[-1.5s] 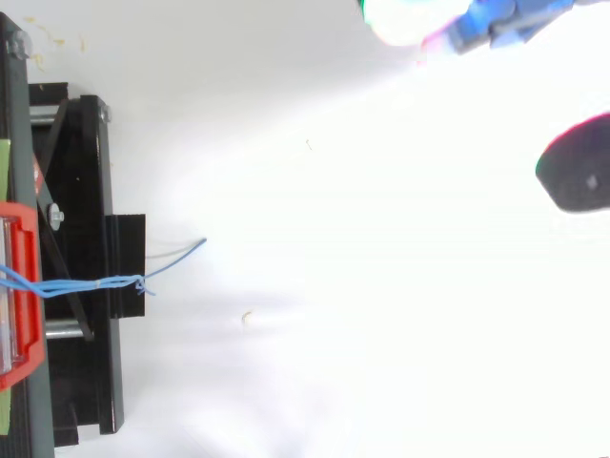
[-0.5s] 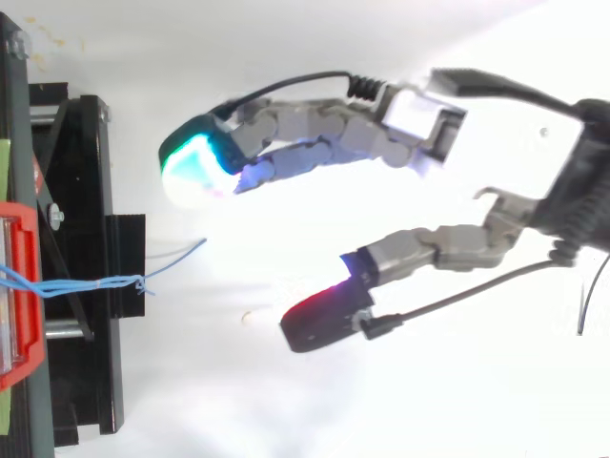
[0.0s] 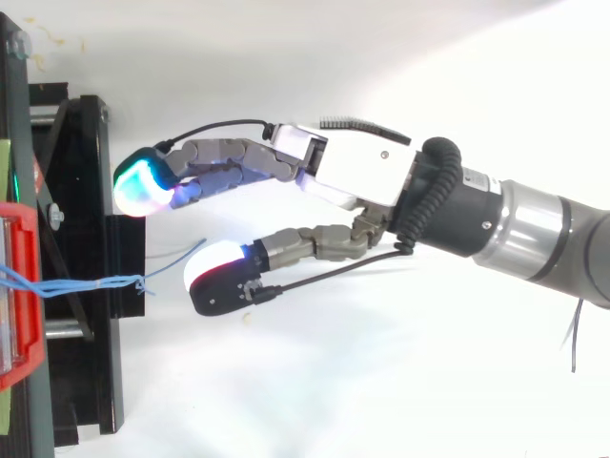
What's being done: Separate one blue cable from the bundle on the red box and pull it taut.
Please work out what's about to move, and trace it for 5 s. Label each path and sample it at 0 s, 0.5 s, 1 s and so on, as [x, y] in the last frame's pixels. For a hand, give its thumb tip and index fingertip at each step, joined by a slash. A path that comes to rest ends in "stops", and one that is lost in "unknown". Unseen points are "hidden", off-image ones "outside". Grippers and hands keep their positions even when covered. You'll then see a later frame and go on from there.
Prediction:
blue cable bundle: [91, 283] [89, 295] [88, 307] [88, 320] [90, 345] [93, 370] [96, 382] [107, 381] [107, 378] [110, 373] [114, 371]
five-fingered robot hand: [189, 280]/[137, 210] [173, 320]/[124, 254] [158, 361]/[111, 297] [138, 391]/[98, 335] [118, 393]/[94, 360] [119, 406]/[99, 389] [118, 415]/[100, 402] [132, 434]/[117, 405] [132, 427]/[128, 406] [140, 427]/[129, 402] [162, 432]/[138, 398]

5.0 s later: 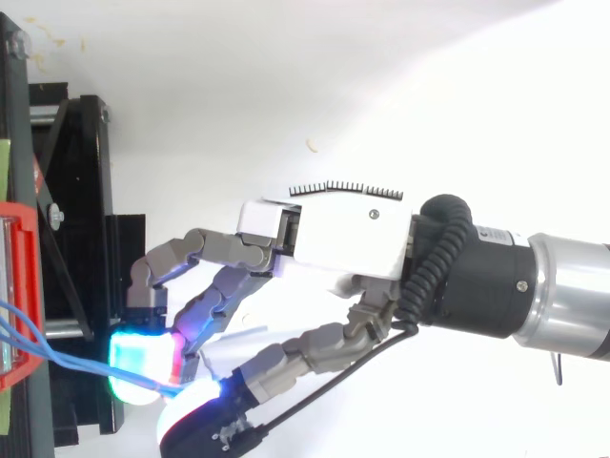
five-fingered robot hand: [162, 432]/[138, 398] [155, 423]/[139, 397] [149, 413]/[140, 396] [144, 408]/[141, 398] [143, 405]/[145, 397] [152, 408]/[150, 392] [159, 409]/[151, 390] [172, 414]/[153, 389] [157, 403]/[153, 389] [163, 407]/[153, 389] [165, 410]/[152, 389]

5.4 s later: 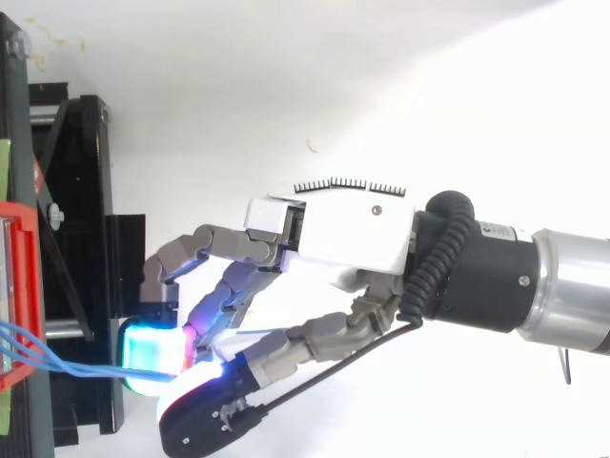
blue cable bundle: [122, 372] [122, 372] [121, 366] [120, 365] [120, 368] [119, 364] stops
five-fingered robot hand: [160, 408]/[152, 389] [161, 412]/[152, 391] [159, 411]/[152, 391] [160, 411]/[151, 392] [160, 411]/[150, 392] [153, 406]/[150, 393] [147, 401]/[150, 393] [143, 397]/[149, 393] [148, 405]/[149, 393] stops

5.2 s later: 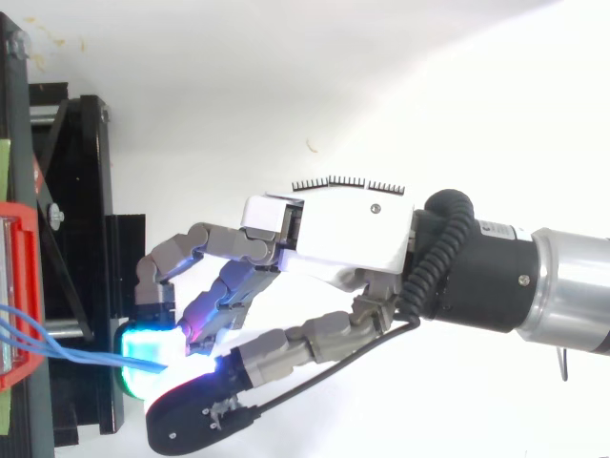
blue cable bundle: [119, 361] [120, 360] [120, 343] [121, 351] [121, 359] [122, 366] [125, 364] [125, 361] [125, 361] [126, 360] [126, 355]
five-fingered robot hand: [147, 404]/[151, 393] [155, 407]/[152, 393] [134, 367]/[152, 389] [147, 385]/[151, 390] [160, 403]/[150, 391] [173, 421]/[149, 392] [156, 414]/[151, 393] [147, 406]/[152, 393] [152, 410]/[153, 393] [152, 408]/[153, 393] [146, 398]/[151, 393]

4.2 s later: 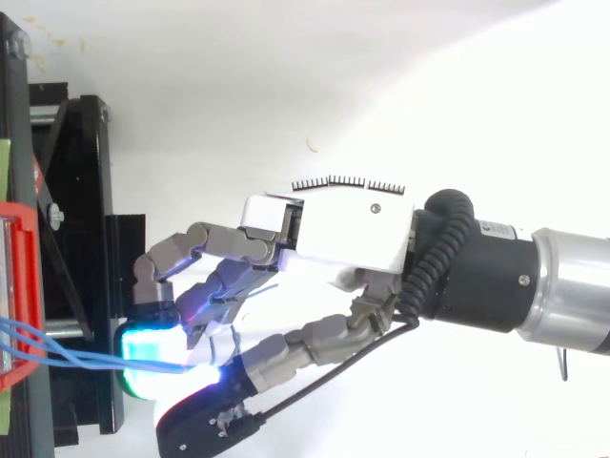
blue cable bundle: [126, 363] [126, 358] [126, 354] [126, 349] [127, 356] [126, 354] [126, 351] [126, 352] [126, 352] [128, 345] [132, 327]
five-fingered robot hand: [156, 414]/[153, 393] [150, 404]/[152, 393] [143, 394]/[151, 392] [136, 384]/[150, 392] [151, 408]/[150, 389] [153, 406]/[151, 389] [139, 386]/[152, 388] [147, 401]/[152, 389] [155, 416]/[152, 390] [158, 404]/[159, 378] [153, 351]/[175, 347]

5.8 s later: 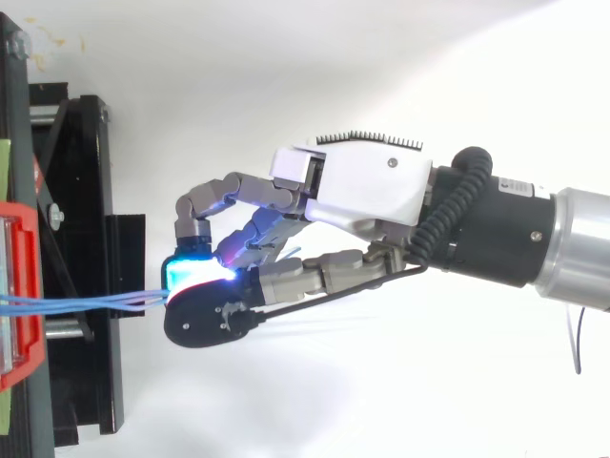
blue cable bundle: [139, 300] [137, 310] [137, 308] [137, 308] [137, 311] [137, 314] stops
five-fingered robot hand: [167, 302]/[191, 316] [173, 325]/[184, 318] [176, 327]/[183, 317] [169, 313]/[185, 316] [162, 296]/[186, 314] [165, 309]/[185, 316] [167, 314]/[184, 317] [172, 329]/[183, 320] [177, 340]/[183, 323] [186, 348]/[184, 323] [196, 356]/[185, 323]

